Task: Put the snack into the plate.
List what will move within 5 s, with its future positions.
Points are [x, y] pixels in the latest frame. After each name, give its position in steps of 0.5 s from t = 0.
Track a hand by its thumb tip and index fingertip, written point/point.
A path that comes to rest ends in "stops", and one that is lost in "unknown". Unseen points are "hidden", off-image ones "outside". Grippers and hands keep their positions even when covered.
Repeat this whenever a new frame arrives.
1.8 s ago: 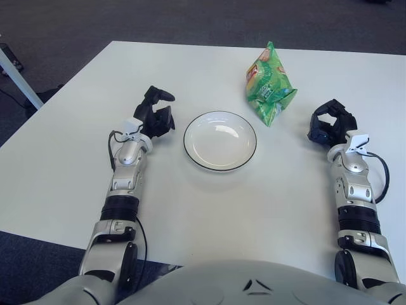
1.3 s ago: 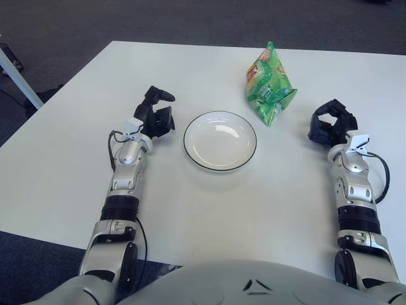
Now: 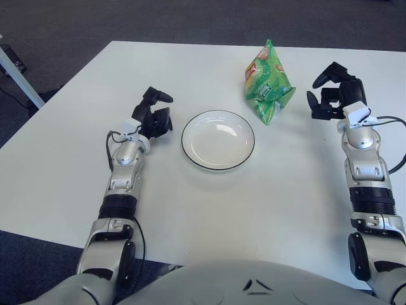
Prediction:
green chip bag: [268, 86] [268, 86] [268, 86] [268, 86] [268, 86] [268, 86] [268, 86] [268, 85] [267, 85] [276, 91] [289, 103]
hand on the right: [308, 92]/[313, 87] [300, 89]/[308, 81] [296, 76]/[305, 65] [288, 63]/[298, 48] [280, 52]/[289, 34] [272, 54]/[277, 32] [265, 65]/[262, 45] [258, 75]/[250, 58] [261, 79]/[248, 64] [275, 87]/[258, 74] [295, 99]/[273, 84]

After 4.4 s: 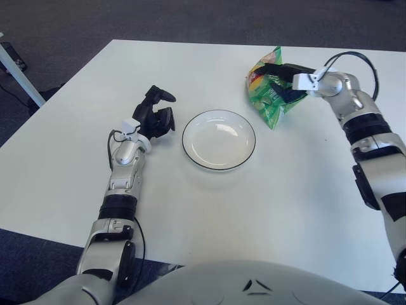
green chip bag: [273, 88] [286, 100] [299, 112] [307, 120] [308, 120] [308, 121] [308, 121] [308, 121] [307, 127] [311, 131] [318, 130]
hand on the right: [271, 85]/[255, 72] [291, 96]/[270, 82] [312, 108]/[286, 92] [323, 113]/[297, 94] [320, 107]/[301, 85] [317, 102]/[304, 75] [309, 97]/[296, 70] [294, 114]/[278, 88] [294, 132]/[275, 108] [299, 137]/[281, 113] [304, 134]/[291, 109]

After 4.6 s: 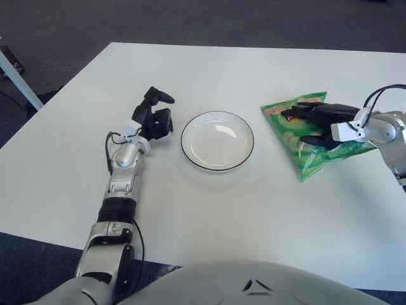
green chip bag: [312, 132] [320, 129] [327, 126] [327, 122] [325, 118] [318, 111] [305, 102] [291, 92] [266, 87] [244, 88] [226, 99]
hand on the right: [300, 139]/[282, 114] [305, 133]/[294, 108] [310, 127]/[306, 103] [312, 122]/[310, 98] [314, 118]/[313, 95] [310, 111]/[309, 87] [298, 100]/[297, 75] [286, 89]/[285, 63] [265, 85]/[262, 58] [247, 87]/[242, 60] [234, 98]/[226, 72]

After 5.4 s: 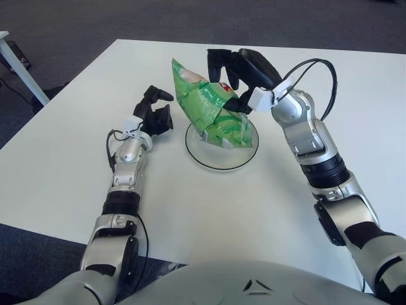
green chip bag: [213, 108] [211, 116] [211, 120] [213, 121] [218, 114] [206, 121] [202, 123] stops
hand on the right: [224, 107]/[214, 82] [223, 114]/[210, 93] [223, 117]/[210, 99] [226, 118]/[213, 100] [227, 115]/[220, 94] [240, 117]/[226, 87] [259, 121]/[228, 79] [276, 119]/[236, 67] [290, 116]/[255, 58] [301, 113]/[282, 57] [288, 105]/[294, 62]

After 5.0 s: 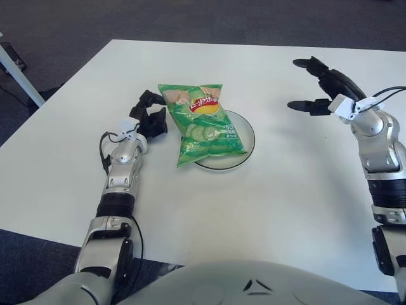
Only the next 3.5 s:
hand on the right: [288, 105]/[294, 62] [294, 101]/[297, 88] [293, 114]/[300, 100] [292, 125]/[304, 110] [294, 125]/[306, 111] [297, 126]/[309, 113] [296, 127]/[305, 115] [296, 121]/[299, 116]

